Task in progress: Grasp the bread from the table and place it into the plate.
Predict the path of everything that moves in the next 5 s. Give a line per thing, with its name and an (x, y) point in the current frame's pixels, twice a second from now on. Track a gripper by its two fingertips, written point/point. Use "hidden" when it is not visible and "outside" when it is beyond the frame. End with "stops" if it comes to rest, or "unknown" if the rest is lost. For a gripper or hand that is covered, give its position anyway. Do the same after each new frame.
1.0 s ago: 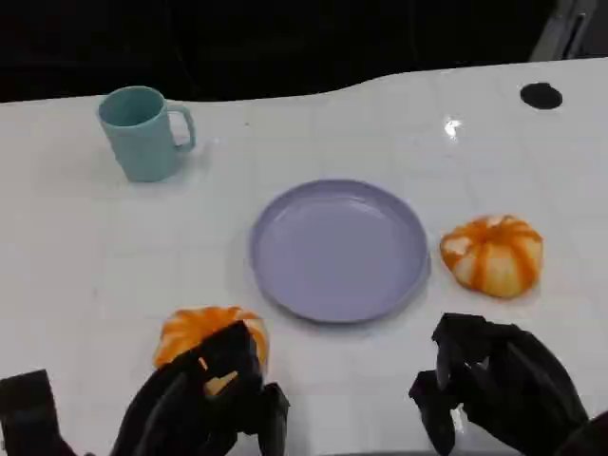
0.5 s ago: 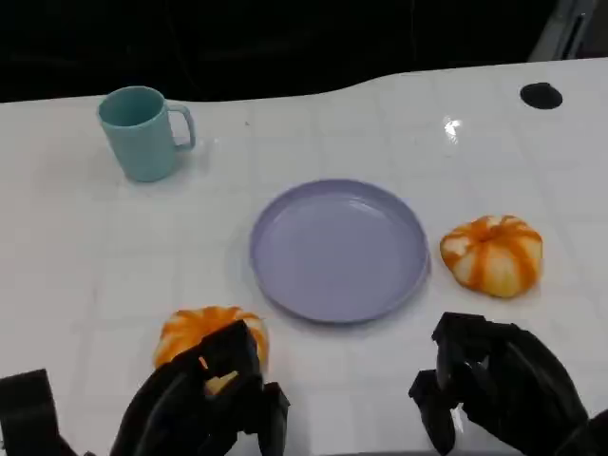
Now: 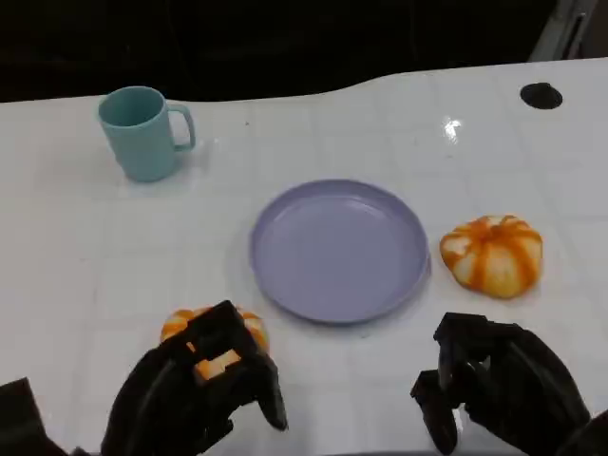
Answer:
orange striped bread bun: (211, 351) (211, 351) (211, 351) (210, 350) (206, 341) (203, 332) (197, 312) (200, 254) (260, 226) (307, 233) (326, 253)
left gripper: (283, 427)/(266, 366) (265, 386)/(293, 295) (226, 400)/(252, 276) (214, 402)/(248, 291) (212, 388)/(240, 295) (210, 375)/(231, 299) (206, 353)/(220, 290) (210, 301)/(218, 235) (263, 272)/(278, 208) (302, 271)/(327, 207) (316, 276)/(346, 202)

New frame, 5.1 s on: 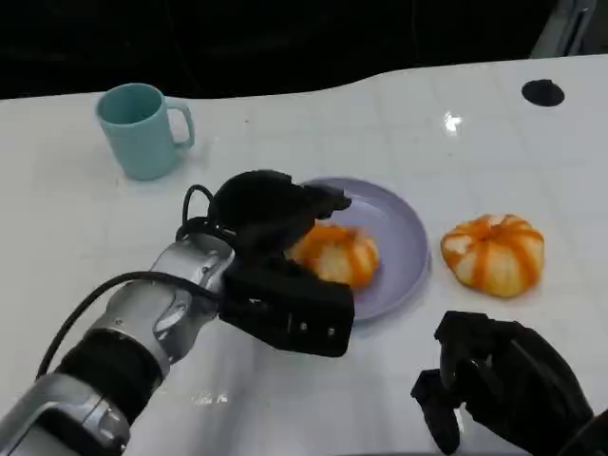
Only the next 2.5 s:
left gripper: (318, 277)/(350, 200) (309, 277)/(350, 186) (315, 276)/(341, 222) (286, 352)/(281, 302) (295, 439)/(277, 372) (290, 454)/(277, 391)

